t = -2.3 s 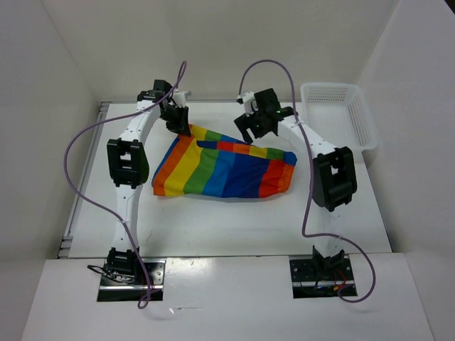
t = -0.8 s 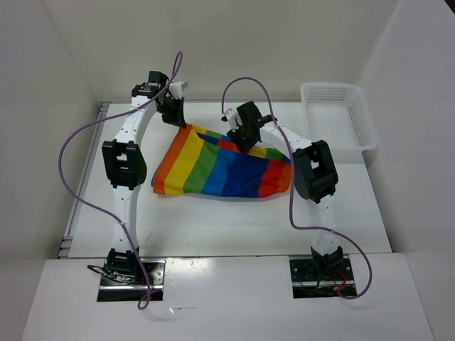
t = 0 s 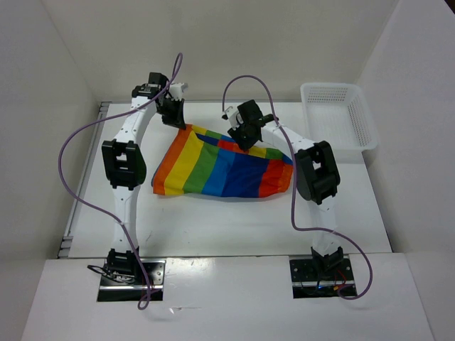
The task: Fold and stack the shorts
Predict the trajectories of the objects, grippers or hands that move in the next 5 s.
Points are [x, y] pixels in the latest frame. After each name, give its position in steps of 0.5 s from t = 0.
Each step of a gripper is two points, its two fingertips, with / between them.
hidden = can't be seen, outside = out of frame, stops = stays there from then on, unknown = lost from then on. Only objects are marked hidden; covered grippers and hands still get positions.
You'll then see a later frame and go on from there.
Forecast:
rainbow striped shorts: [220, 167] [220, 167] [220, 167] [219, 159] [217, 160] [217, 158] [217, 158] [209, 153] [208, 152] [221, 149] [226, 146]
robot's left gripper: [185, 128]/[185, 128] [185, 129]/[185, 129] [185, 129]/[185, 129] [180, 120]/[180, 120] [178, 133]/[178, 133] [178, 129]/[178, 129] [176, 135]/[179, 136] [173, 136]/[177, 137] [167, 112]/[177, 114] [195, 150]/[205, 153] [217, 139]/[226, 143]
robot's right gripper: [241, 149]/[245, 144] [240, 150]/[244, 145] [241, 151]/[241, 151] [248, 140]/[248, 140] [244, 143]/[257, 134] [271, 140]/[291, 139] [267, 179]/[284, 184] [262, 166]/[266, 168] [266, 165]/[266, 165] [275, 153]/[275, 153] [255, 132]/[255, 132]

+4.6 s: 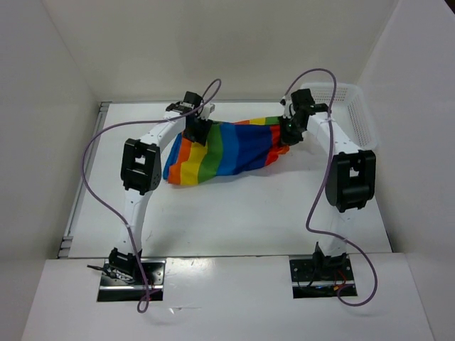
rainbow striped shorts: [223, 148] [226, 146] [223, 147] [220, 149] [221, 145] [223, 149] [216, 149] [204, 149] [201, 149] [200, 149] [196, 149]
robot's left gripper: [196, 142]/[206, 146] [222, 140]/[231, 144] [231, 143]/[238, 146] [202, 130]/[215, 133] [190, 145]/[197, 145] [204, 165]/[207, 164] [189, 161]/[199, 160] [159, 154]/[176, 153] [146, 113]/[165, 113] [183, 136]/[200, 139] [175, 143]/[193, 145]
robot's right gripper: [279, 147]/[279, 147] [241, 129]/[241, 129] [220, 129]/[220, 129] [219, 129]/[219, 129] [214, 126]/[214, 126] [197, 134]/[209, 128] [186, 123]/[200, 114] [204, 104]/[221, 97] [245, 135]/[254, 133] [236, 144]/[249, 142] [228, 139]/[242, 140]

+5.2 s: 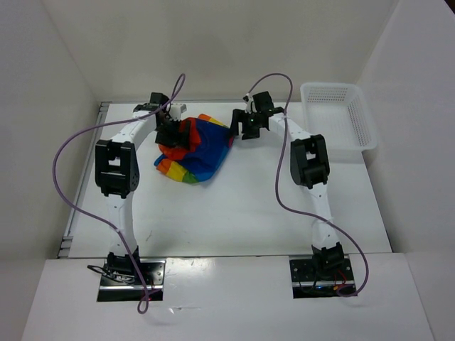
rainbow striped shorts: [195, 149] [190, 148] [188, 146] [191, 144] [191, 144] [191, 145] [191, 148] [213, 161] stops
robot's left gripper: [172, 147]/[189, 149] [177, 152]/[177, 152] [171, 152]/[171, 152] [161, 149]/[167, 148] [152, 130]/[169, 130] [155, 152]/[170, 151] [162, 155]/[167, 155] [159, 162]/[173, 159] [186, 150]/[200, 151] [188, 151]/[200, 152] [198, 152]/[198, 152]
robot's right gripper: [227, 137]/[241, 139] [216, 137]/[228, 140] [224, 139]/[224, 139] [224, 131]/[235, 134] [215, 131]/[231, 133] [195, 169]/[212, 174] [197, 182]/[197, 182] [236, 190]/[238, 190] [236, 191]/[249, 189] [233, 187]/[245, 185] [237, 185]/[237, 185]

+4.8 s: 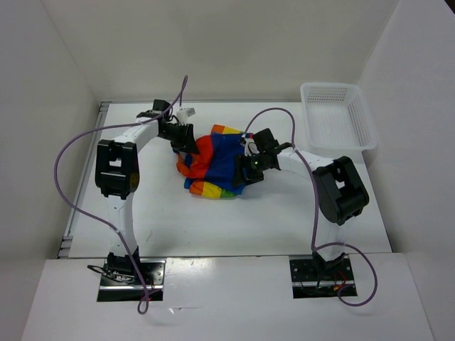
robot's left gripper: [195, 153]/[199, 153] [192, 137]/[192, 137] [185, 137]/[193, 137] [176, 148]/[190, 149] [181, 155]/[197, 157] [182, 160]/[198, 162] [189, 172]/[189, 172] [182, 180]/[189, 180] [152, 158]/[171, 159] [117, 164]/[140, 162] [108, 156]/[133, 155]
robot's right gripper: [232, 185]/[242, 185] [241, 187]/[241, 187] [240, 190]/[251, 186] [248, 164]/[265, 156] [249, 140]/[266, 140] [244, 139]/[258, 141] [251, 142]/[251, 142] [245, 137]/[257, 141] [252, 123]/[271, 120] [287, 135]/[312, 125] [306, 149]/[334, 141]

